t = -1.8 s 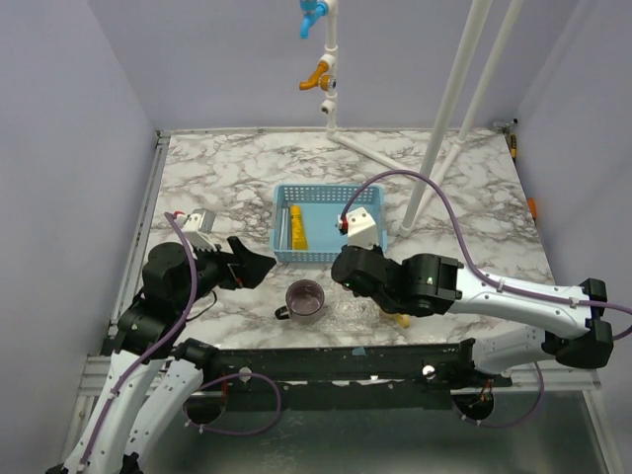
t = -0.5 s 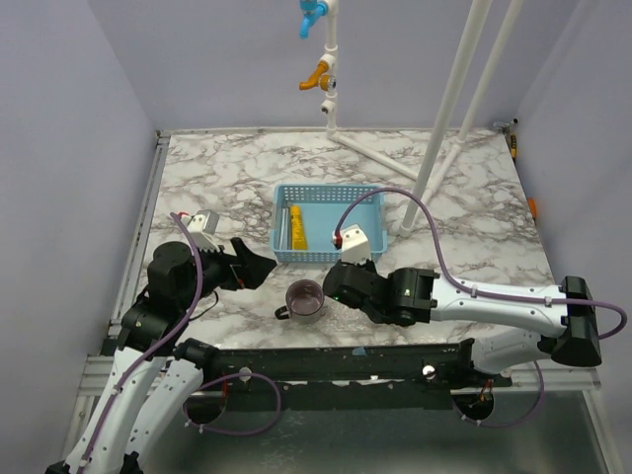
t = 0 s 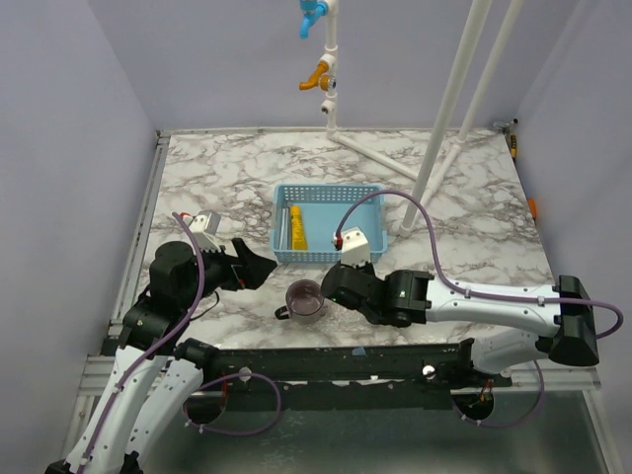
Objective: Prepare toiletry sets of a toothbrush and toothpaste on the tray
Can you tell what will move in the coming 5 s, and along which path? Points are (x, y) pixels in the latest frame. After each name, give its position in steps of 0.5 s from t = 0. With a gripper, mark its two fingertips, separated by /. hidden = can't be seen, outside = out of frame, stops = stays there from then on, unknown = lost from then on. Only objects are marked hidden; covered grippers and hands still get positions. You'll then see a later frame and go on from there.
yellow toothpaste tube: (298, 228) (298, 228) (298, 228) (298, 228) (298, 228) (298, 228) (298, 228) (298, 228) (298, 228) (301, 228) (310, 223)
robot's right gripper: (347, 283)/(347, 283) (348, 282)/(348, 282) (349, 281)/(349, 281) (343, 281)/(353, 279) (324, 262)/(341, 258) (307, 236)/(328, 230) (294, 221)/(317, 217) (293, 216)/(314, 214) (290, 218)/(307, 217) (293, 218)/(300, 218) (300, 194)/(307, 193)

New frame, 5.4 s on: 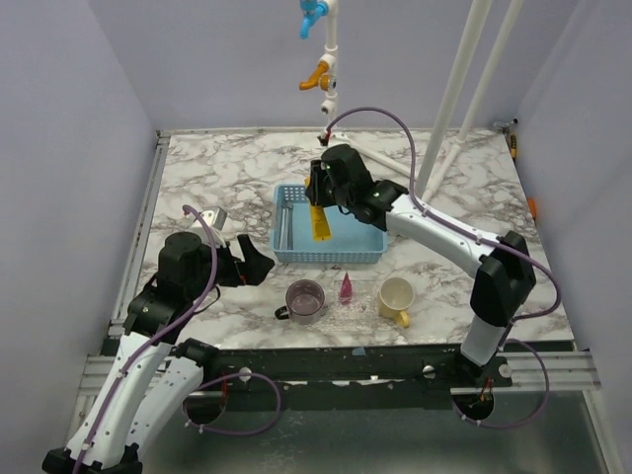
yellow toothpaste tube: (317, 211) (328, 245) (327, 269) (320, 278) (314, 287) (316, 286) (317, 286) (319, 279) (321, 268) (321, 260) (321, 255)
robot's left gripper: (243, 259)/(273, 261) (257, 246)/(284, 246) (277, 247)/(297, 244) (288, 257)/(301, 252) (292, 259)/(299, 256) (294, 265)/(298, 264) (295, 266)/(299, 266) (295, 263)/(298, 262) (293, 253)/(296, 252) (294, 245)/(295, 243) (291, 243)/(290, 241)
robot's right gripper: (308, 193)/(315, 191) (312, 226)/(318, 221) (306, 252)/(311, 245) (297, 267)/(301, 259) (290, 271)/(295, 263) (291, 270)/(295, 262) (289, 273)/(297, 259) (306, 264)/(323, 245) (350, 246)/(369, 241) (368, 252)/(380, 254) (362, 253)/(366, 255)

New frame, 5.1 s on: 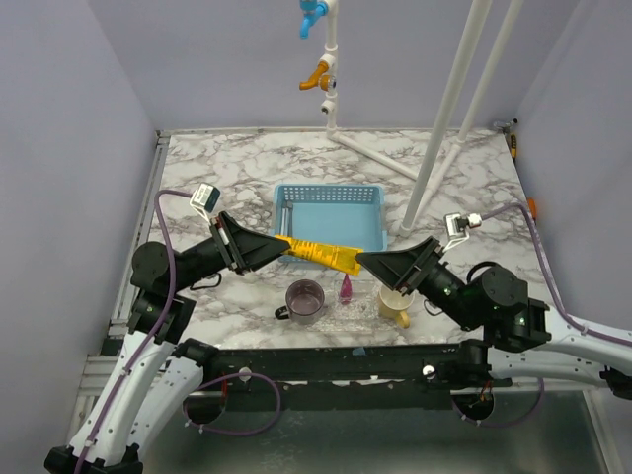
yellow toothpaste tube: (321, 254) (320, 255) (319, 256) (319, 257) (324, 253) (338, 244) (367, 242) (386, 236) (373, 257) (373, 276) (370, 276)
robot's left gripper: (291, 242)/(289, 240) (290, 242)/(288, 241) (290, 245)/(288, 244) (290, 245)/(288, 244) (290, 251)/(290, 247) (279, 246)/(288, 246) (266, 248)/(286, 250) (260, 252)/(284, 256) (261, 263)/(286, 268) (262, 269)/(287, 273) (263, 270)/(287, 275)
robot's right gripper: (356, 253)/(360, 255) (341, 257)/(343, 257) (337, 257)/(337, 257) (336, 258)/(336, 258) (341, 251)/(341, 251) (344, 240)/(344, 240) (367, 238)/(367, 238) (381, 232)/(381, 232) (373, 257)/(373, 257) (373, 274)/(373, 274) (367, 271)/(367, 271)

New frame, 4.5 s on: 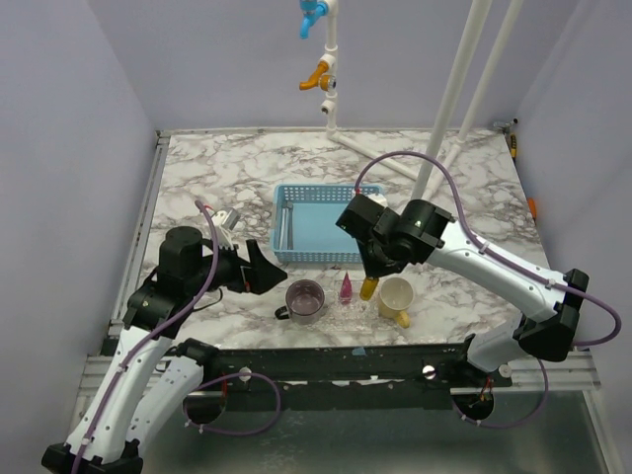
yellow toothpaste tube: (373, 276) (370, 276) (367, 278) (366, 284) (365, 287) stops
robot's right gripper: (373, 274)/(373, 274) (367, 271)/(367, 271) (368, 276)/(368, 276) (368, 280)/(368, 280) (366, 281)/(366, 281) (365, 283)/(366, 283) (354, 269)/(362, 267) (328, 239)/(338, 236) (304, 222)/(314, 220) (292, 227)/(302, 225) (291, 231)/(301, 229)

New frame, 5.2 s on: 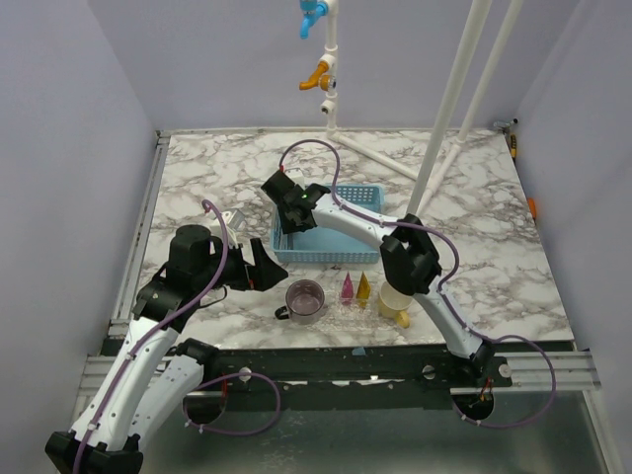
grey toothbrush: (290, 225) (290, 225) (297, 225) (304, 225) (310, 216) (305, 210) (292, 211) (283, 212) (282, 212) (285, 215) (284, 235)
robot's left gripper: (261, 270)/(287, 273) (261, 270)/(287, 273) (262, 270)/(287, 272) (262, 270)/(287, 272) (261, 270)/(287, 272) (267, 269)/(291, 270) (283, 261)/(301, 260) (290, 251)/(301, 249) (296, 249)/(296, 249) (296, 251)/(296, 251) (289, 268)/(289, 268)
robot's right gripper: (290, 230)/(299, 228) (290, 231)/(300, 230) (296, 231)/(301, 230) (306, 229)/(306, 229) (309, 211)/(309, 211) (317, 196)/(317, 196) (300, 198)/(300, 198) (280, 217)/(280, 217) (282, 215)/(282, 215) (284, 215)/(296, 215) (301, 219)/(317, 216)

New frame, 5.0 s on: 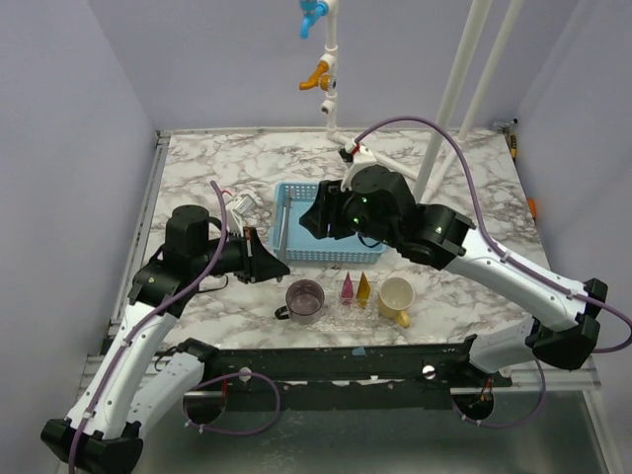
grey toothbrush: (284, 235) (292, 253) (296, 270) (290, 281) (289, 282) (289, 282) (306, 282) (327, 286) (345, 299) (359, 300) hidden
robot's left gripper: (289, 269)/(289, 269) (285, 293)/(285, 293) (281, 306)/(281, 306) (277, 314)/(277, 314) (276, 315)/(276, 315) (275, 315)/(276, 316) (274, 300)/(290, 322) (277, 282)/(303, 308) (269, 263)/(299, 279) (261, 263)/(292, 270) (265, 266)/(294, 273)
robot's right gripper: (301, 220)/(318, 216) (314, 235)/(331, 229) (315, 242)/(333, 238) (303, 255)/(320, 252) (301, 255)/(309, 254) (305, 257)/(305, 257) (316, 257)/(316, 257) (345, 262)/(345, 262) (346, 297)/(346, 297) (357, 296)/(357, 296) (372, 293)/(372, 293)

